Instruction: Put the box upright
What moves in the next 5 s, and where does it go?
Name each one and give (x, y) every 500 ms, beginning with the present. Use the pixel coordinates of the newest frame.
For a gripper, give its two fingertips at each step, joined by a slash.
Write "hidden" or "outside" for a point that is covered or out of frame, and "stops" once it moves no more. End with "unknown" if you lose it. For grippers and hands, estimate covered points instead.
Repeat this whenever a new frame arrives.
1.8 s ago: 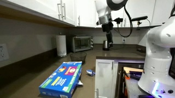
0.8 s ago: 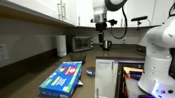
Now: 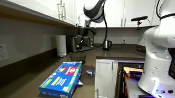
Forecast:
blue Annie's snack box: (62, 79) (62, 79) (62, 79) (60, 81) (58, 82) (57, 83) (57, 84) (54, 87) (51, 91) (50, 92) (50, 92)
gripper: (81, 50)/(78, 51) (76, 57)/(73, 58) (75, 64)/(73, 67) (73, 64)/(72, 67) (73, 62)/(71, 63) (74, 63)/(72, 64) (74, 66)/(72, 67) (71, 69)/(70, 69) (69, 71)/(69, 71) (68, 70)/(68, 70) (69, 72)/(69, 72)

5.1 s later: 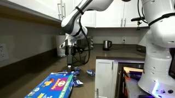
blue Annie's snack box: (50, 92) (50, 92) (50, 92) (49, 93) (47, 96) (46, 95) (49, 90) (55, 86) (57, 85) (57, 83) (57, 82)
gripper: (70, 72)/(69, 72) (68, 75)/(67, 75) (66, 76)/(64, 74) (65, 79)/(63, 76) (63, 80)/(62, 78) (64, 79)/(63, 79) (66, 69)/(66, 69) (70, 66)/(70, 66) (71, 65)/(71, 65) (69, 60)/(69, 60) (67, 59)/(67, 59)

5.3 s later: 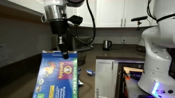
blue Annie's snack box: (56, 82) (55, 80) (54, 76) (52, 72) (52, 72) (52, 73) (52, 74) (54, 73) stops
gripper: (67, 58)/(67, 58) (66, 56)/(66, 56) (63, 56)/(63, 56) (60, 55)/(60, 55) (60, 57)/(60, 57) (60, 58)/(60, 58) (63, 65)/(60, 71) (63, 61)/(56, 74) (62, 56)/(53, 70) (61, 51)/(52, 63) (62, 40)/(52, 49)

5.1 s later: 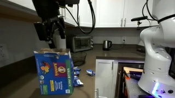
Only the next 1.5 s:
gripper: (63, 39)/(53, 48) (72, 36)/(65, 43) (80, 33)/(74, 38) (82, 36)/(77, 41)

